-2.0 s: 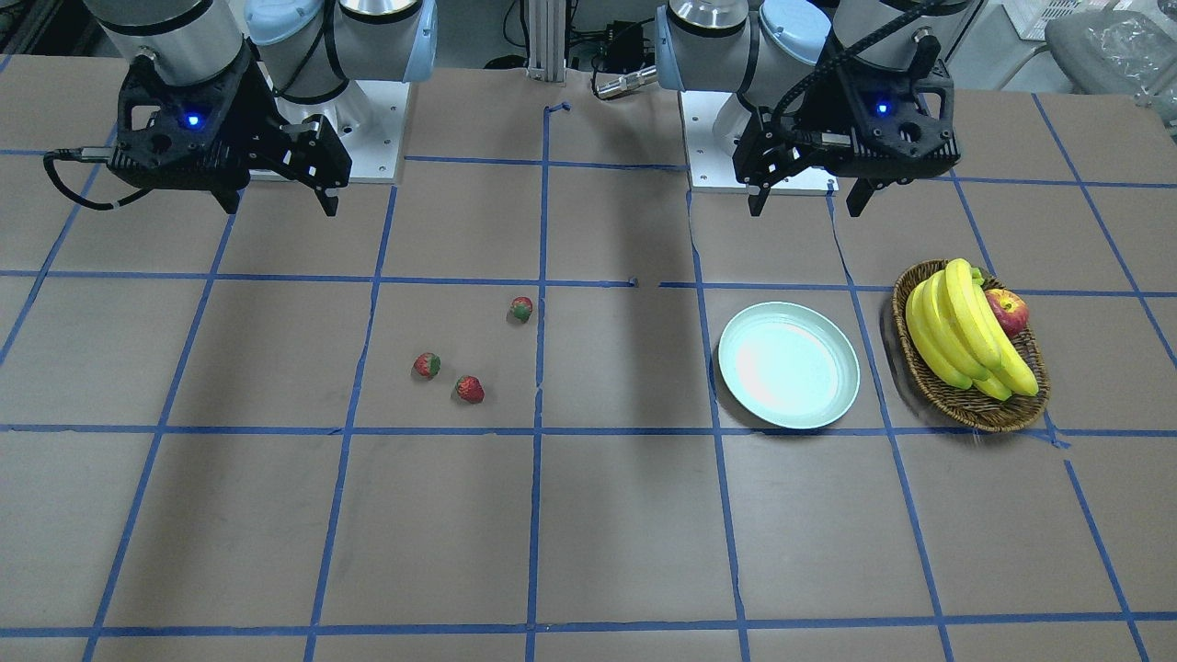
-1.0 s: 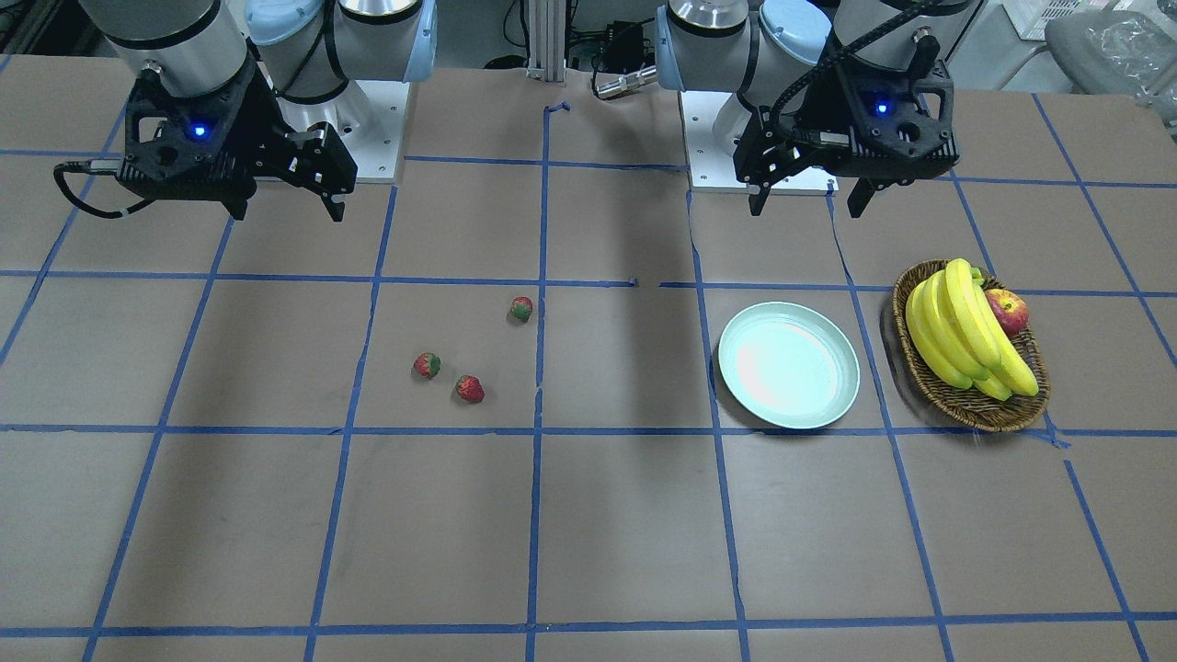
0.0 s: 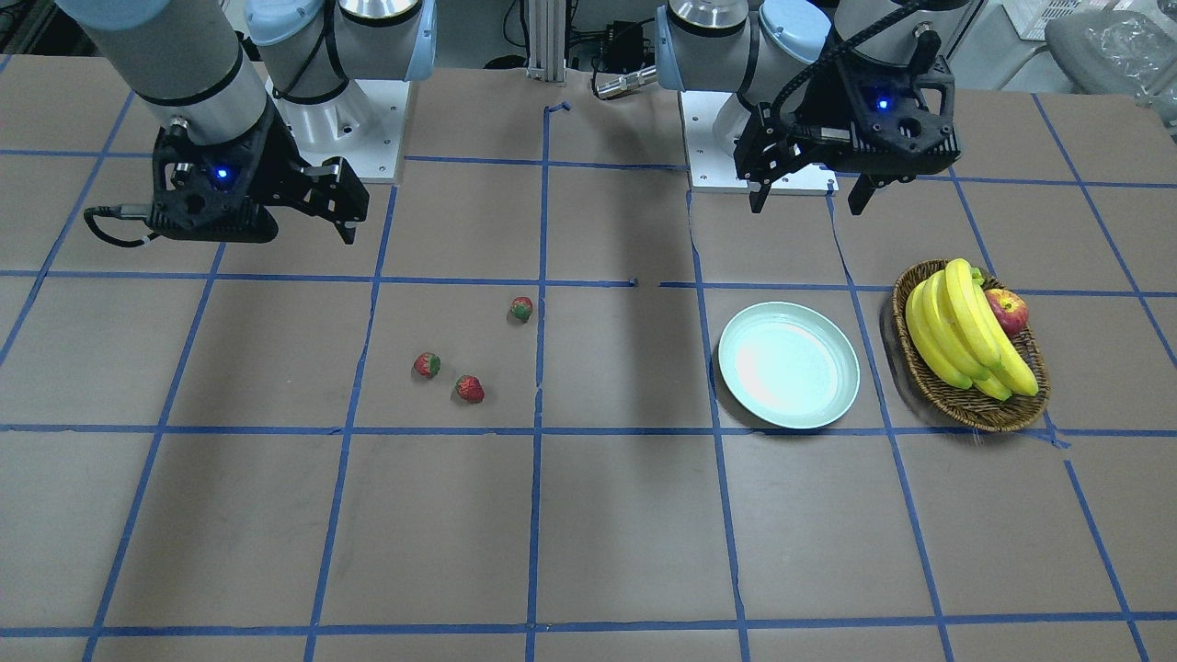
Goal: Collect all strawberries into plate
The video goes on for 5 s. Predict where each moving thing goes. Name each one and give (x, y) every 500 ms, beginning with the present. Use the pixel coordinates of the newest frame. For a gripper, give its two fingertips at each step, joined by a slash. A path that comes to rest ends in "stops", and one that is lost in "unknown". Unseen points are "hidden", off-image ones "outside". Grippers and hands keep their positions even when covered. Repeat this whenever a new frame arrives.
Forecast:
robot's right gripper: (349, 236)/(262, 233) (438, 298)/(357, 299) (489, 335)/(419, 353) (493, 356)/(434, 381) (491, 376)/(433, 405) (495, 376)/(438, 405) (491, 379)/(450, 400) (483, 386)/(462, 397) (518, 383)/(497, 393) (590, 360)/(569, 369) (607, 353)/(587, 363)

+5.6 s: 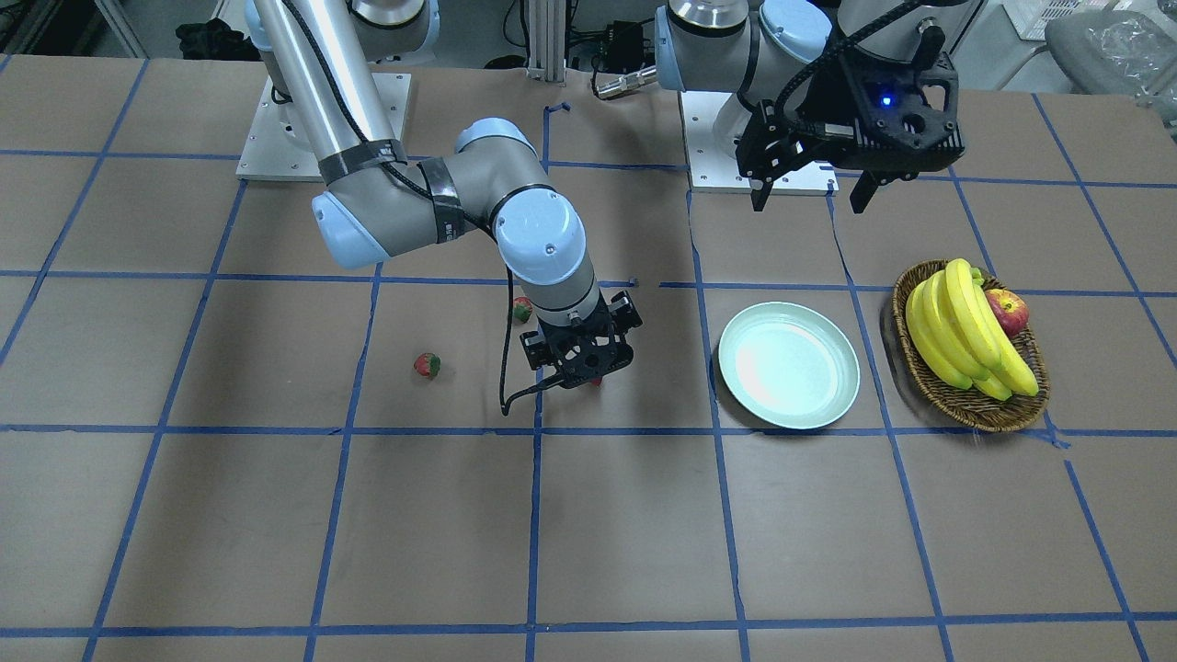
red strawberry: (427, 366) hidden hidden hidden hidden (427, 366) hidden hidden hidden hidden (633, 360)
robot's right gripper: (618, 341)/(560, 364) (544, 369)/(476, 377) (487, 372)/(427, 344) (454, 372)/(407, 331) (446, 366)/(401, 325) (447, 375)/(404, 335) (439, 373)/(413, 348) (439, 369)/(423, 355) (468, 371)/(451, 358) (577, 355)/(558, 345) (645, 360)/(625, 352)

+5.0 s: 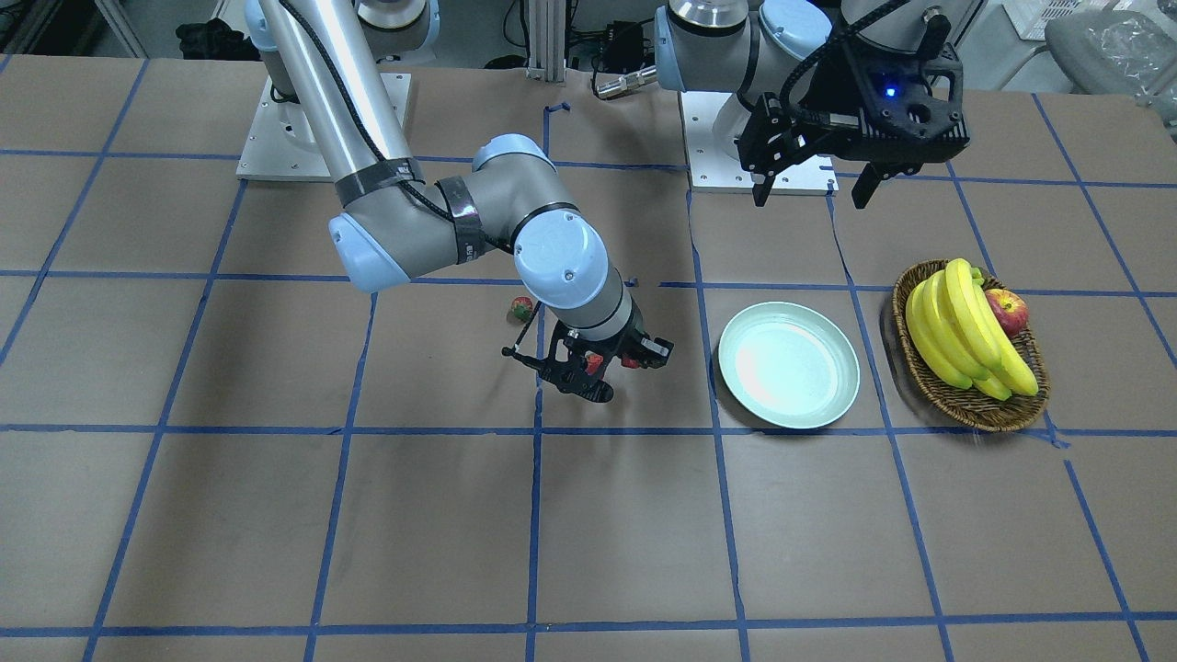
red strawberry: (633, 360) (642, 366) (652, 371) stops
robot's right gripper: (645, 361)/(625, 352) (644, 368)/(624, 359) (651, 360)/(599, 337) (577, 333)/(523, 305) (540, 315)/(484, 294) (534, 318)/(477, 304) (540, 314)/(490, 303) (537, 316)/(492, 306) (529, 321)/(511, 317) (542, 332)/(523, 328) (566, 343)/(548, 339)

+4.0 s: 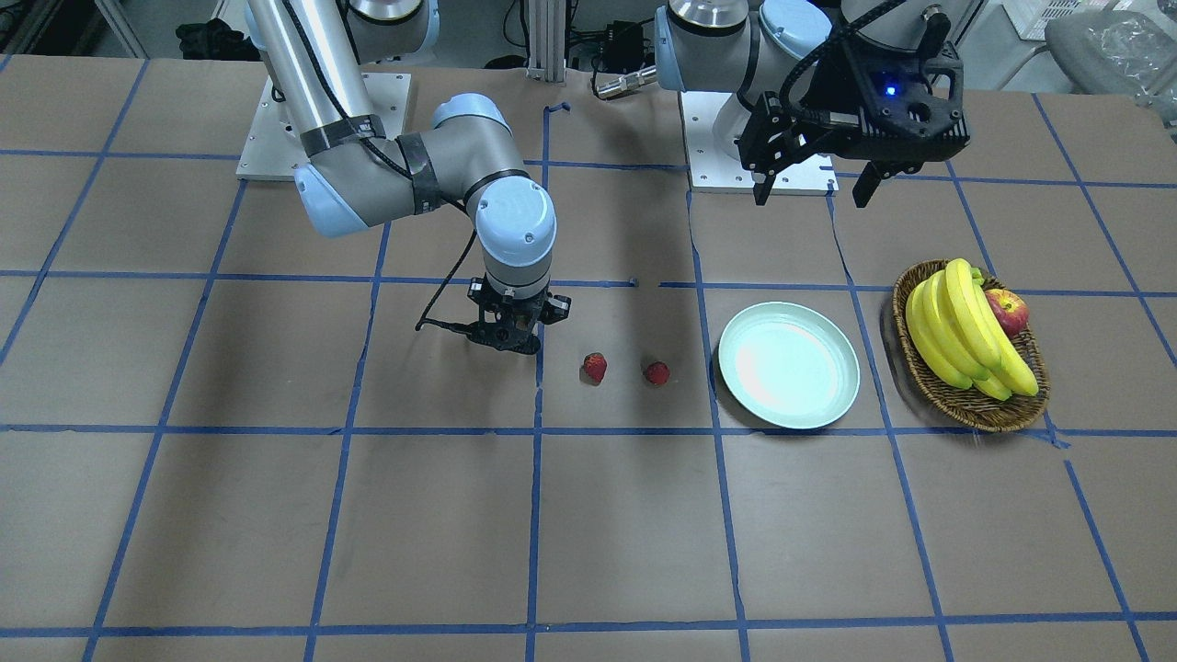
red strawberry: (657, 373) (657, 373) (657, 373) (657, 373) (657, 373) (657, 373) (657, 373) (657, 373) (658, 374) (666, 376) (711, 364)
robot's left gripper: (855, 205)/(764, 204) (855, 205)/(764, 204) (855, 205)/(764, 204) (853, 208)/(763, 207) (824, 251)/(745, 252) (752, 319)/(686, 319) (703, 355)/(641, 360) (692, 367)/(633, 372) (686, 373)/(632, 378) (670, 378)/(648, 380) (714, 365)/(692, 366)
robot's right gripper: (529, 322)/(511, 318) (544, 333)/(525, 329) (567, 343)/(549, 339) (580, 343)/(543, 336) (555, 354)/(496, 339) (465, 348)/(396, 334) (403, 308)/(327, 299) (354, 258)/(267, 255) (319, 239)/(232, 235) stops

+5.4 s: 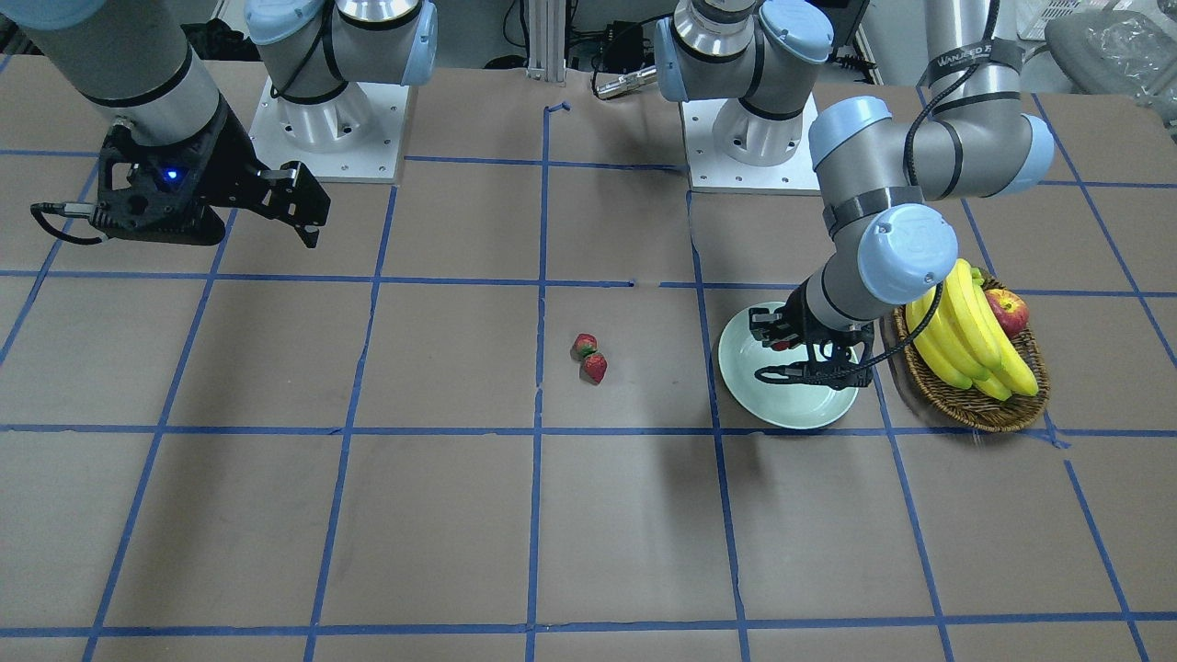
red strawberry: (594, 368) (594, 368) (594, 368) (594, 368) hidden hidden hidden hidden (772, 351) (786, 360) (798, 368)
red strawberry: (780, 342) (796, 360) (812, 379) (820, 388) (820, 388) (820, 388) hidden hidden hidden hidden (820, 388)
robot's left gripper: (788, 344)/(767, 343) (799, 341)/(761, 341) (748, 346)/(689, 353) (668, 365)/(612, 377) (636, 372)/(580, 384) (622, 368)/(578, 377) (611, 374)/(591, 377) (711, 376)/(688, 376) (787, 352)/(762, 349) (770, 347)/(711, 350) (656, 336)/(599, 351)

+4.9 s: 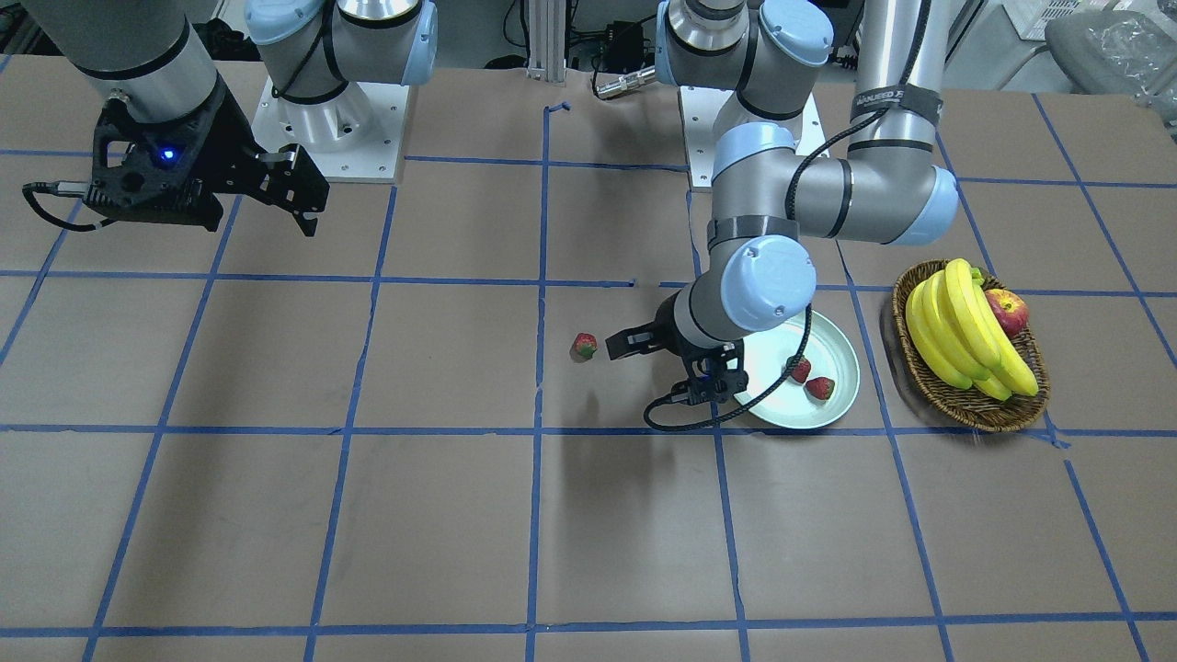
red strawberry: (583, 346) (583, 346) hidden hidden hidden hidden hidden hidden hidden (785, 407) (781, 408)
robot's left gripper: (678, 338)/(620, 353) (624, 340)/(568, 355) (623, 347)/(572, 361) (617, 344)/(566, 356) (601, 344)/(573, 350) (615, 353)/(595, 356) (701, 360)/(679, 358) (780, 354)/(759, 351) (806, 354)/(751, 347) (847, 306)/(767, 297) (863, 268)/(768, 258)

